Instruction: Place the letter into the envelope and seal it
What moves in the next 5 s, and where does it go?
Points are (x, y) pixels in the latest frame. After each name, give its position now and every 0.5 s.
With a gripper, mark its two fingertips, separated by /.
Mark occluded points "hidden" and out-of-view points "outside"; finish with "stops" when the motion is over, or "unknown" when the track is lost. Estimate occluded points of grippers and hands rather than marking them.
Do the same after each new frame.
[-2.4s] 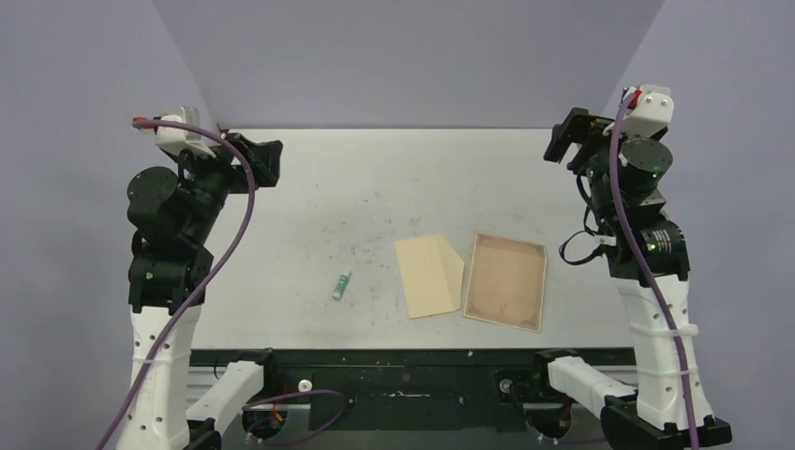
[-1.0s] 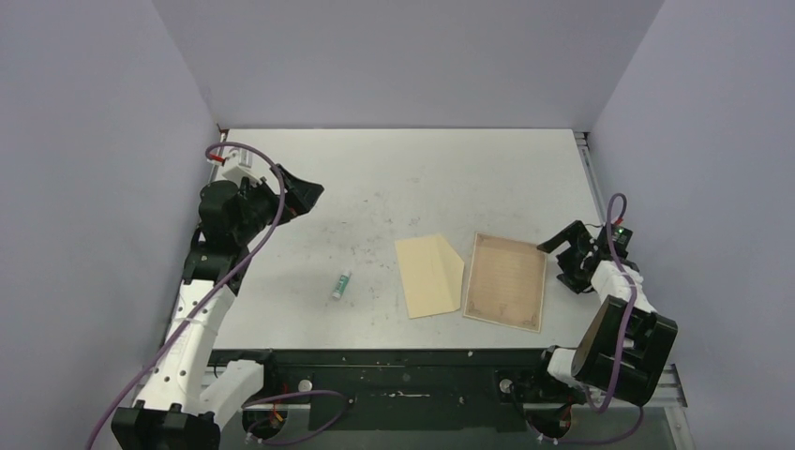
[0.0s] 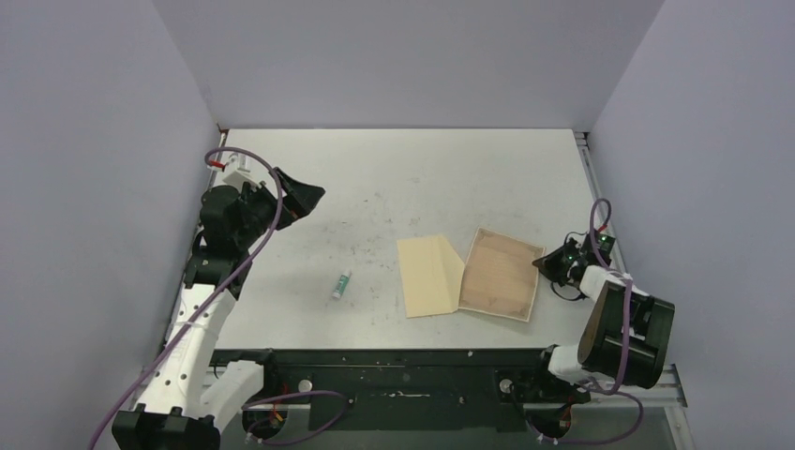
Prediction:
tan and cream letter sheet: (501, 275) (524, 212) (494, 166) (479, 153) (464, 140) (455, 144) (449, 149) (440, 148) (437, 156) (434, 173) (429, 177)
robot's left gripper: (297, 202)/(322, 189) (305, 202)/(328, 189) (332, 183)/(346, 180) (389, 183)/(392, 193) (394, 153)/(404, 171) (410, 157)/(410, 164) (403, 157)/(403, 158) (395, 155)/(396, 156) (393, 158)/(393, 159) (389, 176)/(389, 177) (382, 172)/(382, 173)
robot's right gripper: (535, 262)/(536, 264) (542, 177)/(544, 178) (514, 135)/(516, 135) (523, 97)/(523, 97) (521, 104)/(521, 103) (515, 108)/(515, 107) (505, 118)/(504, 116) (485, 159)/(487, 138) (484, 172)/(491, 148) (487, 147)/(488, 145) (485, 171)/(485, 166)

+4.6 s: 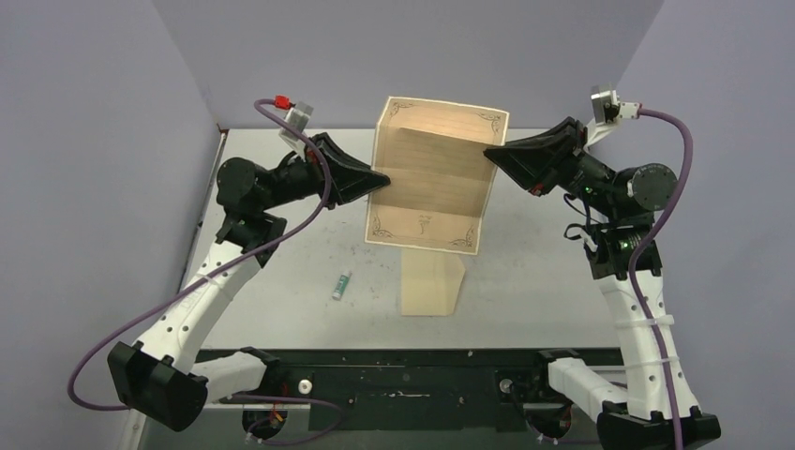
tan and cream letter sheet: (434, 175) (429, 178) (420, 178) (413, 175) (408, 216) (400, 243) (391, 248) (386, 251) (410, 206) (392, 153) (353, 134)
robot's left gripper: (389, 175)/(389, 176) (381, 171)/(381, 172) (378, 157)/(378, 158) (371, 149)/(372, 150) (368, 182)/(368, 185) (371, 205)/(371, 208) (365, 215)/(365, 218) (361, 219)/(361, 221) (325, 179)/(345, 200) (337, 175)/(352, 176) (342, 152)/(347, 152)
robot's right gripper: (487, 148)/(488, 146) (485, 176)/(486, 166) (484, 211)/(489, 160) (482, 191)/(493, 147) (442, 181)/(459, 153) (392, 236)/(401, 209) (395, 232)/(399, 219) (398, 234)/(399, 231) (421, 198)/(424, 196) (413, 155)/(417, 154) (378, 137)/(380, 136)

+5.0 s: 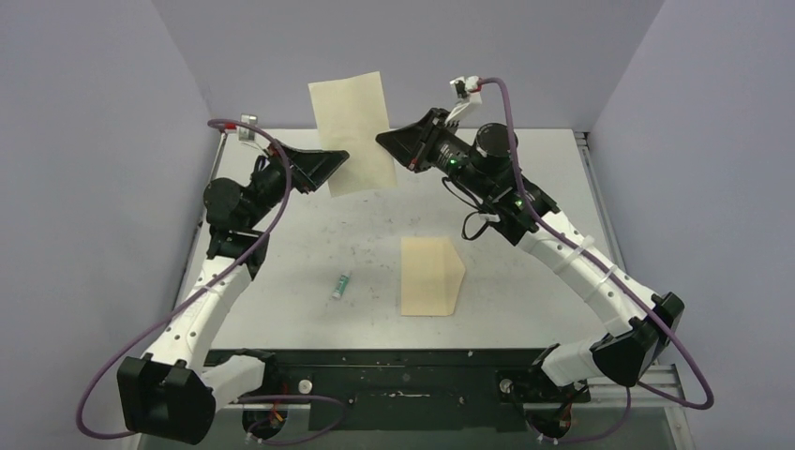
tan and cream letter sheet: (353, 134) (357, 142) (358, 159) (359, 163) (355, 164) (358, 169) (360, 173) (357, 178) (355, 177) (379, 151) (378, 154)
robot's left gripper: (341, 151)/(346, 151) (344, 151)/(346, 153) (348, 151)/(349, 151) (343, 152)/(345, 150) (344, 151)/(345, 151) (347, 155)/(348, 155) (354, 155)/(354, 156) (365, 156)/(365, 156) (364, 153)/(364, 154) (356, 147)/(356, 154) (356, 150)/(360, 162)
robot's right gripper: (378, 136)/(380, 136) (383, 142)/(384, 142) (377, 162)/(379, 161) (376, 161)/(378, 160) (375, 162)/(377, 161) (366, 172)/(381, 158) (399, 146)/(419, 139) (364, 197)/(371, 178) (364, 194)/(365, 188) (379, 170)/(380, 169) (385, 159)/(386, 159)

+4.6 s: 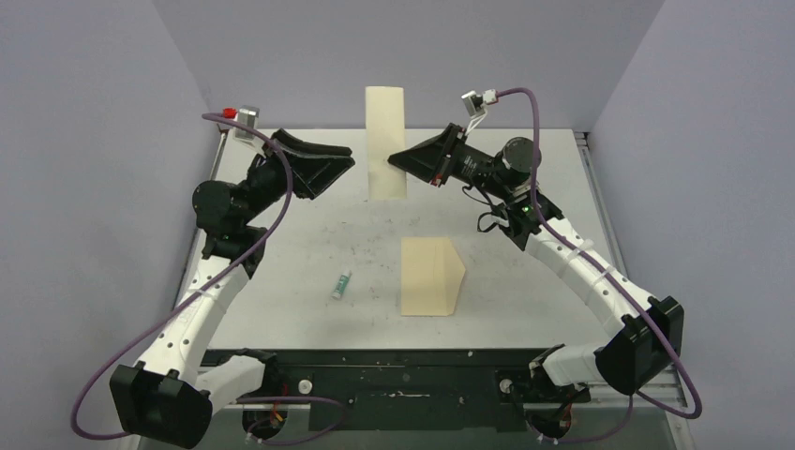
tan and cream letter sheet: (386, 143) (375, 158) (363, 173) (358, 179) (355, 182) (352, 186) (344, 196) (348, 201) (349, 195) (360, 178) (365, 167)
robot's left gripper: (350, 148)/(352, 156) (363, 151)/(366, 162) (360, 146)/(361, 149) (358, 141)/(358, 141) (346, 132)/(351, 135) (322, 161)/(338, 145) (320, 182)/(332, 165) (326, 182)/(330, 175) (329, 183)/(330, 181) (338, 168)/(340, 167) (332, 153)/(333, 153)
robot's right gripper: (388, 158)/(389, 157) (374, 168)/(375, 167) (368, 189)/(369, 188) (367, 203)/(370, 198) (372, 197)/(373, 195) (373, 207)/(375, 204) (374, 212)/(376, 209) (376, 218)/(378, 215) (374, 221)/(379, 214) (405, 170)/(439, 149) (408, 169)/(426, 157)

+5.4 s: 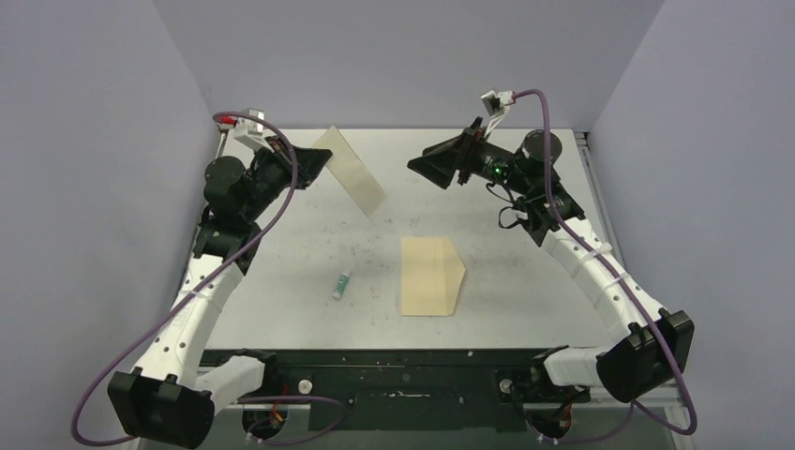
tan and cream letter sheet: (349, 170) (374, 186) (373, 192) (414, 188) (450, 247) (457, 266) (455, 264) (456, 263) (448, 261) (445, 260) (441, 258)
cream envelope: (431, 276) (431, 276) (431, 276) (431, 276) (431, 276) (430, 273) (432, 266) (433, 263) stops
robot's left gripper: (328, 150)/(330, 150) (352, 160)/(353, 161) (355, 168)/(355, 170) (335, 156)/(352, 162) (370, 237)/(389, 228) (377, 276)/(398, 266) (386, 284)/(401, 279) (391, 282)/(403, 278) stops
robot's right gripper: (409, 162)/(423, 150) (379, 198)/(389, 181) (380, 196)/(381, 192) (413, 185)/(415, 184) (454, 253)/(456, 254) (458, 268)/(461, 269) (460, 265)/(462, 266) (456, 264)/(459, 265) (452, 262)/(455, 263) (448, 263)/(450, 264) (442, 261)/(444, 262)

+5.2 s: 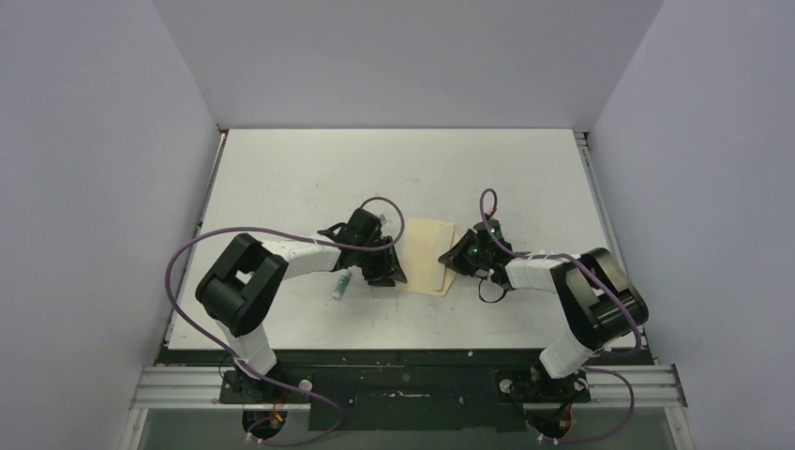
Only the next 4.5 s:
robot's left gripper: (396, 284)/(406, 280) (395, 282)/(409, 277) (386, 268)/(412, 261) (395, 259)/(414, 253) (400, 257)/(417, 251) (408, 253)/(418, 250) (408, 253)/(418, 251) (409, 253)/(418, 250) (405, 251)/(417, 247) (405, 240)/(417, 237)
robot's right gripper: (440, 260)/(441, 261) (426, 250)/(438, 257) (432, 251)/(460, 260) (442, 252)/(473, 257) (453, 253)/(467, 255) (453, 254)/(458, 254) (446, 250)/(450, 251) (438, 250)/(445, 251) (443, 246)/(457, 250) (443, 238)/(456, 242)

